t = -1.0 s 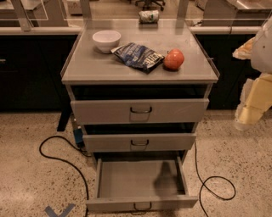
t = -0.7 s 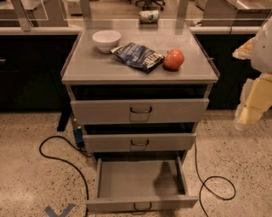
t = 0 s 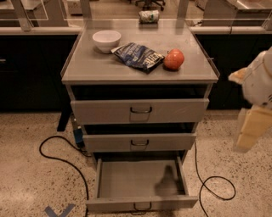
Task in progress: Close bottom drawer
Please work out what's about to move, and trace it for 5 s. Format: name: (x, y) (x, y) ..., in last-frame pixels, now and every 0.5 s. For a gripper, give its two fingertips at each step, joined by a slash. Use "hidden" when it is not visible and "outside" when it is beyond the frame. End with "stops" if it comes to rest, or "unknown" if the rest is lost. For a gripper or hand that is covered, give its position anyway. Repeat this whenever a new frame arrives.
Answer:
robot gripper with yellow fingers: (229, 78)/(239, 150) (220, 125)/(233, 183) (211, 172)/(227, 215) (206, 203)/(223, 215) outside outside outside outside outside outside outside

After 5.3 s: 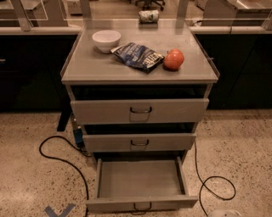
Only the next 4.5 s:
grey drawer with dark handle: (140, 184) (140, 182) (140, 181) (140, 175) (140, 170) (139, 164) (139, 162) (139, 158) (138, 154) (138, 150)
robot gripper with yellow fingers: outside outside (178, 198)/(186, 215) (176, 192)/(184, 215) (173, 185)/(180, 215) (170, 179)/(176, 211) (168, 177)/(175, 210) (167, 171)/(172, 203) (165, 161)/(169, 193) (164, 154)/(167, 185)

